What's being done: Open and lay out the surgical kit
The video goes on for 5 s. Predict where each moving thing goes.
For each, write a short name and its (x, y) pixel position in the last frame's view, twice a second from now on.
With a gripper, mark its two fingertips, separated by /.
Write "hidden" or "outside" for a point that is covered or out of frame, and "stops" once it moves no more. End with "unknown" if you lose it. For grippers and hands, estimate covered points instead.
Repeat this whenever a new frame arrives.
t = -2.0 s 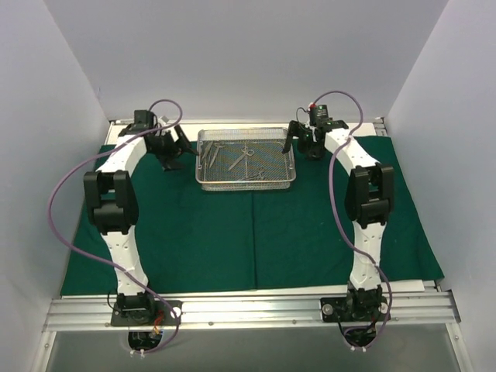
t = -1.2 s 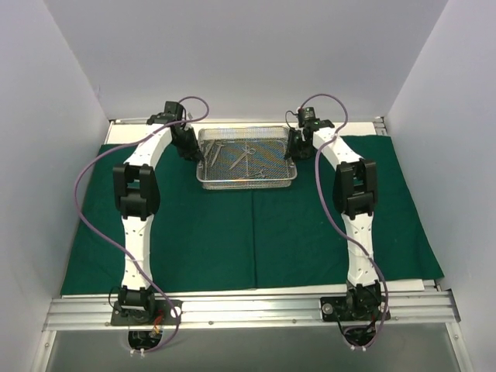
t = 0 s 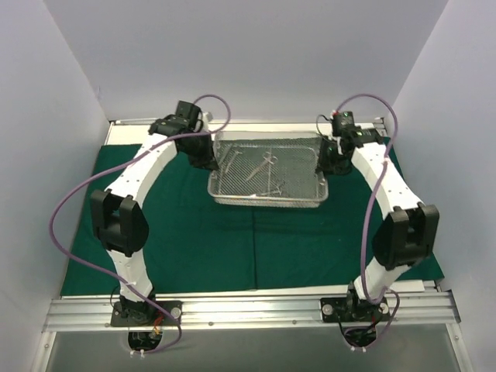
wire mesh tray: (268, 170) (299, 202) (311, 200) (324, 197) (332, 202) (332, 193) (335, 184) stops
steel surgical scissors: (262, 165) (293, 198) (302, 198) (310, 198) (318, 202) (319, 189) (321, 177) stops
ring-handled steel forceps: (270, 191) (297, 226) (308, 224) (319, 221) (334, 223) (338, 217) (342, 202) stops
slim steel scissors: (232, 160) (266, 187) (273, 191) (280, 194) (290, 202) hidden (301, 191) stops
steel tweezers: (223, 157) (259, 181) (267, 187) (276, 194) (286, 202) hidden (291, 188) stops
left gripper: (217, 167)/(214, 169) (250, 189)/(247, 191) (261, 195)/(258, 196) (271, 201)/(268, 201) (291, 216)/(286, 220) (316, 229)/(307, 258) (306, 224)/(300, 257) (256, 168)/(259, 200) (226, 147)/(235, 177) (217, 145)/(227, 173) (214, 144)/(224, 172)
right gripper: (318, 170)/(322, 172) (349, 211)/(353, 214) (358, 201)/(363, 204) (367, 192)/(372, 194) (367, 186)/(373, 189) (367, 175)/(378, 181) (363, 158)/(382, 168) (324, 152)/(346, 164) (303, 161)/(322, 170) (306, 171)/(319, 179) (316, 179)/(319, 182)

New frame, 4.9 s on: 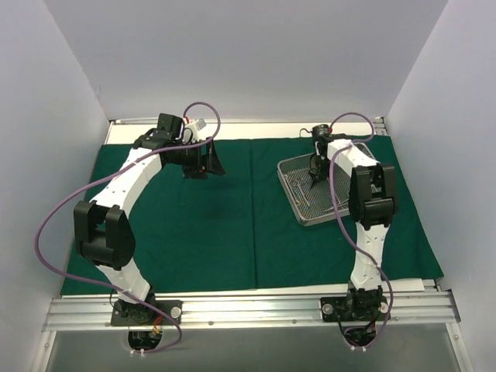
steel surgical scissors: (317, 175) (331, 178) (307, 166) (273, 155) (251, 151) (243, 153) (244, 153) (242, 151) (238, 149) (235, 147) (233, 148)
left gripper: (214, 145)/(224, 174) (215, 142)/(226, 168) (233, 153)/(226, 164) (241, 155)/(234, 163) (243, 152)/(239, 158) (243, 145)/(240, 151) (241, 151)/(238, 157) (242, 151)/(239, 157) (242, 146)/(239, 152) (240, 145)/(238, 149) (236, 147)/(235, 149)
right gripper: (312, 178)/(316, 181) (328, 181)/(331, 183) (305, 170)/(308, 172) (272, 160)/(273, 163) (251, 157)/(252, 159) (244, 159)/(244, 161) (245, 158)/(245, 161) (242, 156)/(243, 158) (239, 154)/(239, 156) stops

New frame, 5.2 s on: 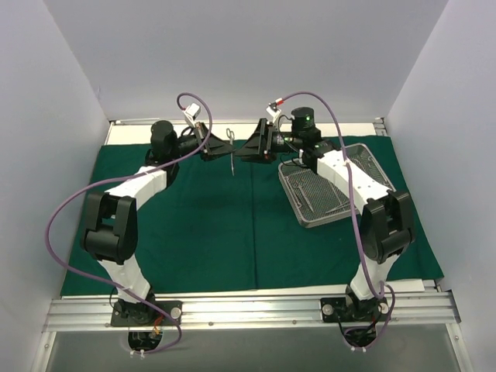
steel surgical scissors: (232, 149) (203, 160) (176, 178) (160, 182) (141, 187) (149, 181) (154, 180) stops
left gripper: (234, 147)/(233, 150) (206, 157)/(203, 160) (180, 181)/(177, 180) (163, 186)/(160, 186) (143, 185)/(140, 186) (152, 181)/(149, 183) (160, 177)/(156, 184) (177, 168)/(162, 178) (191, 157)/(163, 167) (178, 160)/(150, 172) (182, 160)/(154, 170)
right gripper: (235, 153)/(241, 160) (255, 165)/(270, 169) (270, 183)/(289, 185) (272, 187)/(292, 188) (273, 185)/(292, 186) (276, 182)/(296, 183) (279, 181)/(300, 181) (290, 177)/(311, 180) (311, 175)/(332, 183) (335, 188)/(353, 200) (338, 199)/(345, 206)

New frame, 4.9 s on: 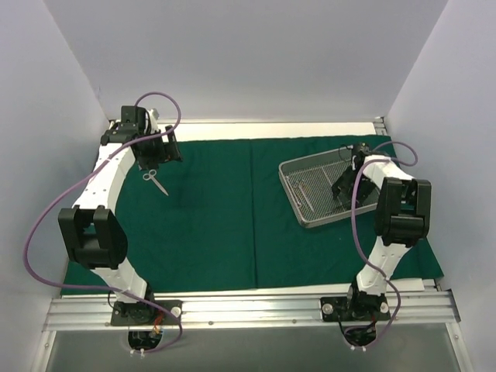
ring-handled steel forceps: (343, 204) (341, 195) (330, 179) (280, 152) (248, 140) (240, 144) (237, 144) (235, 143) (189, 150) (155, 182) (142, 193)
left gripper: (181, 160)/(153, 170) (190, 160)/(164, 169) (203, 160)/(182, 167) (224, 156)/(213, 162) (236, 155)/(231, 160) (240, 157)/(237, 160) (240, 157)/(238, 160) (240, 157)/(238, 160) (195, 160)/(193, 162) (162, 187)/(159, 189) (149, 197)/(146, 199)
right gripper: (334, 195)/(347, 207) (338, 191)/(343, 196) (330, 177)/(333, 179) (280, 151)/(282, 153) (246, 138)/(248, 141) (238, 143)/(240, 146) (236, 142)/(238, 146) (233, 141)/(239, 149) (274, 139)/(295, 148) (288, 150)/(313, 159) (292, 153)/(316, 164)

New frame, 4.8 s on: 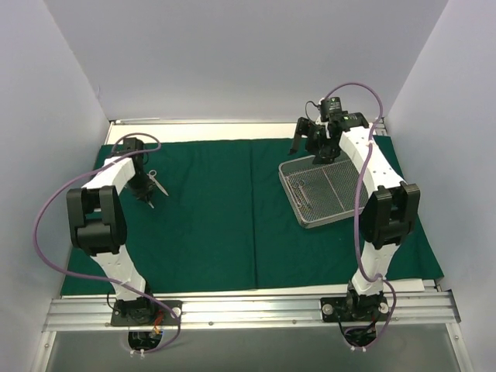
left gripper: (149, 198)/(146, 199) (150, 197)/(147, 199) (151, 196)/(147, 199) (152, 195)/(146, 200) (155, 190)/(147, 197) (163, 178)/(150, 187) (168, 171)/(154, 181) (171, 171)/(156, 181) (171, 171)/(157, 181) (172, 171)/(157, 180) (180, 169)/(167, 178)
right gripper: (291, 153)/(315, 164) (294, 154)/(318, 165) (296, 155)/(319, 166) (296, 155)/(319, 166) (297, 159)/(319, 169) (301, 170)/(320, 177) (298, 181)/(315, 185) (296, 184)/(309, 187) (300, 188)/(309, 191) (301, 191)/(306, 193) (309, 188)/(312, 189)

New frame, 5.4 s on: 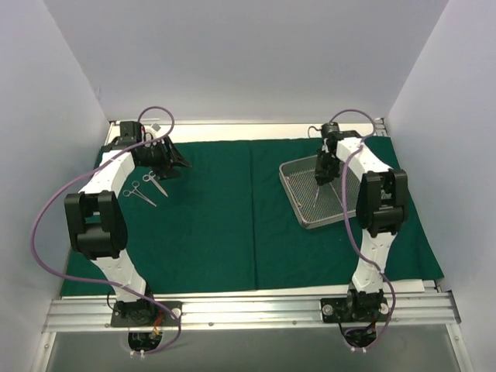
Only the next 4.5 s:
slim steel scissors: (318, 190) (318, 170) (321, 181) (321, 181) (320, 181) (319, 182) (319, 186) (320, 187) (321, 187) (322, 182)
left gripper: (191, 166)/(179, 176) (219, 157)/(209, 165) (229, 158)/(220, 166) (229, 161)/(220, 170) (226, 160)/(217, 169) stops
right gripper: (318, 183)/(321, 184) (314, 156)/(317, 157) (308, 161)/(319, 164) (312, 174)/(326, 179) (316, 177)/(324, 180) (320, 179)/(323, 181) (320, 180)/(324, 181) (320, 176)/(326, 179) (317, 177)/(329, 183) (323, 171)/(326, 173)

